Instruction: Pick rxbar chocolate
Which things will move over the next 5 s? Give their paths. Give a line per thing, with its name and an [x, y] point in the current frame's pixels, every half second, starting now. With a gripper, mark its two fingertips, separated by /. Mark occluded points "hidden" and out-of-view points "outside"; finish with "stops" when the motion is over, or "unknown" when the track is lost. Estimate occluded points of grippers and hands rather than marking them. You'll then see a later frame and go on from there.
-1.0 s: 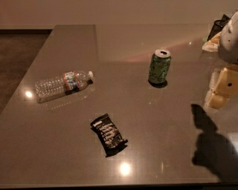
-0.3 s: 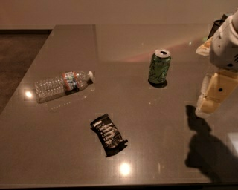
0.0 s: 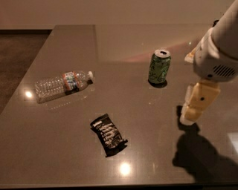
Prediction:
black rxbar chocolate bar: [109, 134] [109, 134] [109, 134] [109, 134] [109, 134] [109, 134] [108, 135] [107, 139] [107, 141] [115, 130] [120, 116]
robot gripper: [185, 122]/[186, 59] [162, 131]/[169, 72] [141, 138]/[153, 86] [123, 151]/[138, 101] [110, 158]/[127, 110] [100, 163]/[118, 115] [96, 157]/[110, 125] [99, 150]/[106, 133] [99, 149]/[104, 137] [106, 136]/[111, 126] [112, 120]/[116, 110]

